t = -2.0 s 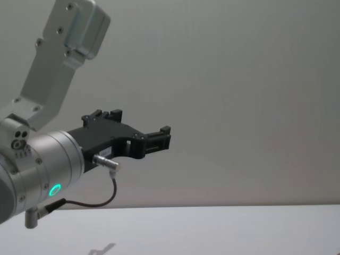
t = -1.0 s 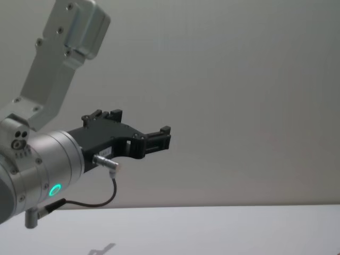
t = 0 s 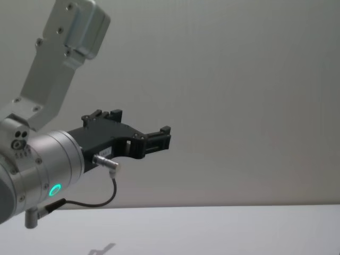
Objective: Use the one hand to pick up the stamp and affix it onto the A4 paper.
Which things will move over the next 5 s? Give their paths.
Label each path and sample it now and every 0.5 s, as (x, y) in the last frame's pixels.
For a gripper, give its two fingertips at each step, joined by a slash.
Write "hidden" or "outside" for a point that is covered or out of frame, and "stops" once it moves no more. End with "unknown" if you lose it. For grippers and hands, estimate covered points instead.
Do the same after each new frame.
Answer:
brown wooden stamp: (339, 254) (338, 250) (314, 229) (275, 237) (250, 250) hidden hidden hidden hidden hidden hidden
right gripper: outside outside (305, 219)/(316, 212) (270, 233)/(280, 224) (246, 251)/(257, 247) outside outside outside outside outside outside

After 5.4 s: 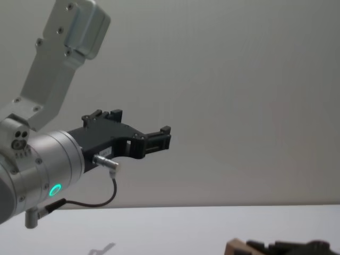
brown wooden stamp: (245, 252) (275, 238) (318, 230) (334, 241) hidden hidden hidden hidden hidden hidden hidden
right gripper: (239, 254)/(251, 248) (269, 234)/(280, 225) (313, 225)/(324, 216) (336, 240)/(339, 231) outside outside outside outside outside outside outside

